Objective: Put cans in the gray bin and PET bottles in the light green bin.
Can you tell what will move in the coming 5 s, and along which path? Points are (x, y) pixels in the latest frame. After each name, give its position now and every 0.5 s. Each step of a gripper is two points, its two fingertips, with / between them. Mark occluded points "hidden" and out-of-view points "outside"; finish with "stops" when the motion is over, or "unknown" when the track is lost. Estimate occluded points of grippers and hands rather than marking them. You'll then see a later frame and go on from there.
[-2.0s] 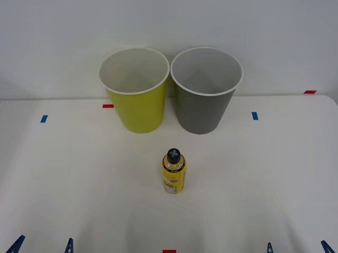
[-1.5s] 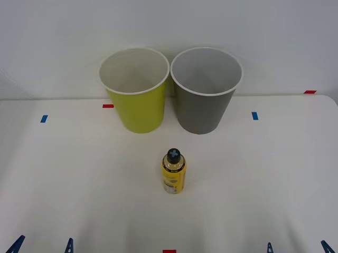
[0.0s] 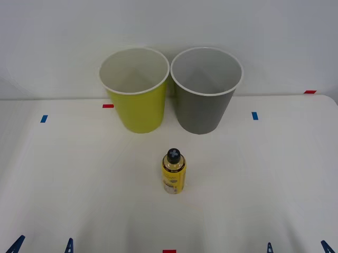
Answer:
robot's left gripper: (69, 241)/(25, 238) (69, 241)/(25, 238) (69, 241)/(25, 238) (69, 241)/(25, 238) (75, 243)/(32, 235) (108, 220)/(75, 201) (133, 215)/(103, 192) (153, 209)/(124, 184) (163, 203)/(135, 176) (177, 192)/(148, 168) (191, 182)/(161, 159)

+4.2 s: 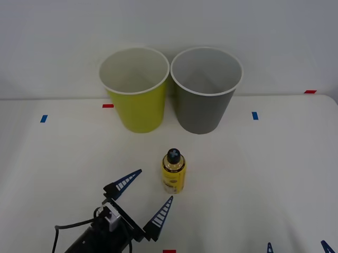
yellow-labelled PET bottle: (174, 172) (174, 172) (174, 172) (176, 175) (176, 176) (163, 159) (147, 139) (131, 119) (105, 78) (110, 53) (120, 31)
robot's left gripper: (170, 198)/(141, 173) (182, 188)/(153, 164) (197, 179)/(168, 157) (198, 174)/(175, 156) (188, 167)/(182, 163) (187, 159)/(181, 154) (173, 143)/(167, 138) (147, 113)/(140, 110) (120, 73)/(112, 72) (109, 26)/(101, 25) (130, 13)/(122, 12)

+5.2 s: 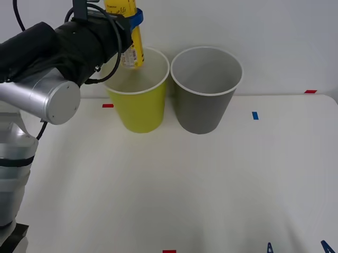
yellow-labelled PET bottle: (125, 22) (126, 22) (133, 52) (138, 99) (140, 97) (141, 107) (140, 107) (137, 107) (133, 106) (129, 96) (128, 96)
robot's left gripper: (135, 12)/(127, 10) (134, 10)/(126, 9) (144, 10)/(117, 7) (143, 22)/(105, 15) (124, 92)/(87, 83) (115, 134)/(78, 128) (117, 157)/(81, 148) (118, 186)/(83, 174) (115, 201)/(79, 188) (101, 219)/(62, 207) (91, 229)/(50, 219)

